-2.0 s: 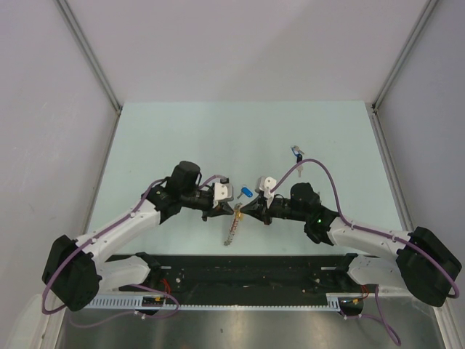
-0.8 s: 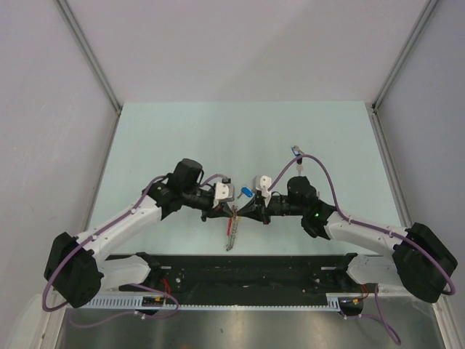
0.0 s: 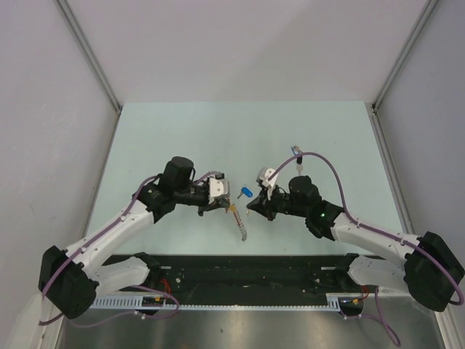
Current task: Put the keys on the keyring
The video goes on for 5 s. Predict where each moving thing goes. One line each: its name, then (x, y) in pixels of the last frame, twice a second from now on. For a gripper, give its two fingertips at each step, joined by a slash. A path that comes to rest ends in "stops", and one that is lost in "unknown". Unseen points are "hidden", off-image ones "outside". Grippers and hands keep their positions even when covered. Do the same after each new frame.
metal keyring holder with red handle: (237, 220) (225, 207) (217, 201) stops
key with yellow tag: (248, 211) (274, 225) (258, 216) (255, 218) (256, 222) (256, 220) (256, 220) (257, 222) stops
robot's left gripper: (230, 205)/(230, 205) (219, 192)/(219, 192) (214, 188)/(214, 188) stops
robot's right gripper: (248, 205)/(248, 205) (269, 220)/(269, 220) (254, 208)/(254, 208) (251, 213)/(251, 213) (252, 214)/(262, 206) (253, 209)/(261, 203) (249, 212)/(254, 209) (252, 214)/(253, 213) stops

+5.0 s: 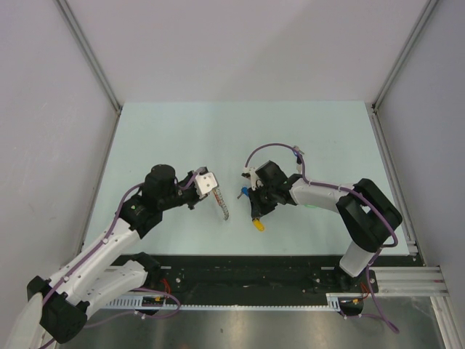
metal keyring holder with red handle: (221, 202) (220, 202) (221, 204) (227, 214) (232, 218) (235, 220) (235, 220) (238, 221) stops
key with yellow tag: (258, 223) (258, 223) (249, 206) (246, 200) (248, 196) (250, 205) (248, 206) (246, 209) (245, 212) stops
robot's left gripper: (213, 187)/(213, 187) (213, 187)/(213, 187) (215, 189)/(215, 189) (223, 200)/(223, 200) (228, 206)/(228, 206) (236, 209)/(236, 209) stops
robot's right gripper: (253, 216)/(254, 215) (253, 217)/(253, 216) (250, 204)/(250, 204) (246, 197)/(246, 197) (247, 185)/(247, 185) (249, 204)/(249, 204) (247, 201)/(247, 201) (245, 205)/(245, 205) (244, 208)/(244, 208) stops

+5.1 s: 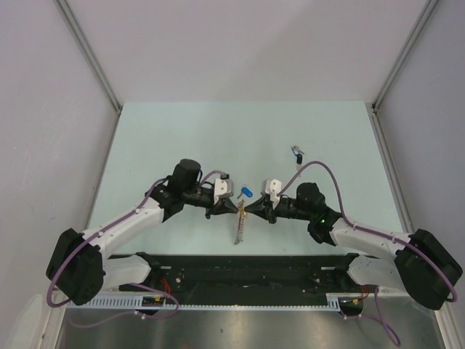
key with yellow tag: (244, 213) (244, 213) (244, 215) (243, 218) (242, 223) (246, 216) (247, 214) (245, 216) stops
robot's right gripper: (244, 209)/(244, 209) (244, 209)/(244, 209) (243, 211)/(243, 211) (242, 213)/(242, 213) (239, 217)/(239, 217) (245, 209)/(245, 209) (244, 211)/(244, 211) (244, 211)/(244, 211) (244, 211)/(244, 211) (244, 212)/(244, 212) (242, 215)/(242, 215)

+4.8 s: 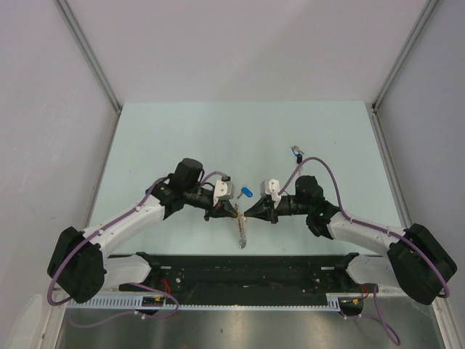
metal keyring holder with red handle: (240, 226) (239, 226) (238, 225) (239, 225) (239, 221) (237, 221) (235, 223) (235, 224) (237, 221) (239, 217) (240, 217)
key with yellow tag: (244, 217) (243, 220) (243, 217) (242, 215) (242, 214) (240, 214) (240, 215) (242, 216) (242, 212) (241, 209) (240, 209)
robot's left gripper: (238, 216)/(238, 216) (238, 216)/(238, 216) (238, 213)/(238, 213) (237, 210)/(237, 210) (235, 207)/(235, 207) (232, 206)/(232, 206) (229, 204)/(232, 206) (227, 191)/(233, 202) (231, 184)/(232, 204) (236, 196)/(236, 204) (238, 202)/(238, 207)
robot's right gripper: (243, 214)/(243, 214) (241, 216)/(241, 216) (242, 213)/(242, 213) (242, 211)/(242, 211) (241, 210)/(241, 210) (239, 210)/(239, 210) (239, 212)/(239, 212) (241, 209)/(241, 209) (240, 202)/(240, 202) stops

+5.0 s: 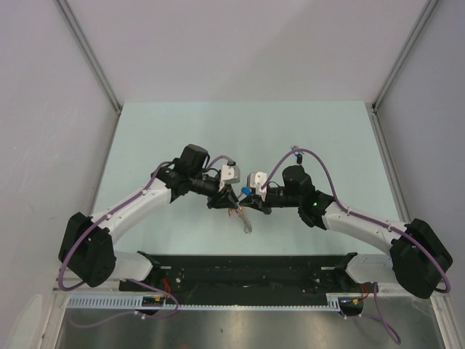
metal keyring holder with red handle: (240, 217) (242, 214) (245, 210) (244, 202) (229, 190) (227, 196) (230, 202) (231, 205) (229, 208) stops
key with yellow tag: (240, 209) (240, 206) (242, 203) (240, 192) (229, 181) (233, 186) (235, 191) stops
robot's left gripper: (238, 202)/(238, 207) (238, 205)/(238, 205) (239, 198)/(239, 198) (236, 182)/(236, 182) (229, 157)/(229, 157) (215, 170)/(226, 181) (221, 181)/(228, 193) (224, 189)/(228, 196) (225, 188)/(229, 195) stops
robot's right gripper: (240, 203)/(240, 203) (240, 202)/(240, 202) (245, 199)/(245, 199) (242, 188)/(242, 188) (233, 175)/(233, 175) (230, 178)/(230, 178) (231, 186)/(231, 186) stops

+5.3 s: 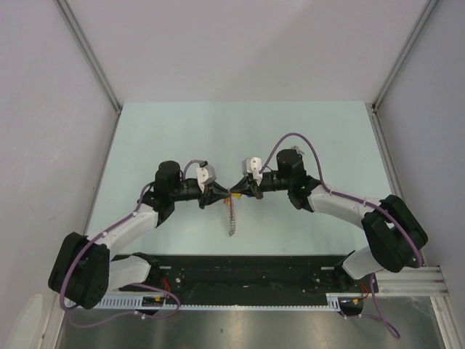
metal keyring holder with red handle: (231, 212) (230, 210) (228, 200) (223, 201) (219, 196) (218, 195) (212, 196) (201, 194) (189, 153) (199, 168) (198, 175)
key with yellow tag: (236, 195) (236, 194) (229, 189) (226, 192) (223, 190) (218, 187) (209, 188) (198, 184) (186, 145) (192, 171) (190, 182)
robot's left gripper: (229, 192)/(229, 194) (228, 192)/(228, 192) (222, 184)/(222, 184) (218, 185)/(218, 185) (214, 179)/(214, 179) (213, 180)/(213, 180) (207, 183)/(207, 183) (193, 180)/(193, 180) (181, 140)/(181, 140) (185, 169)/(185, 169) (166, 177)/(183, 172)
robot's right gripper: (230, 190)/(230, 190) (231, 189)/(231, 189) (231, 185)/(231, 185) (225, 189)/(225, 189) (223, 187)/(223, 184) (223, 183)/(224, 179) (229, 176)/(233, 166) (237, 160)/(252, 148) (240, 151)/(262, 140) (242, 152)/(264, 141) (248, 147)/(271, 138)

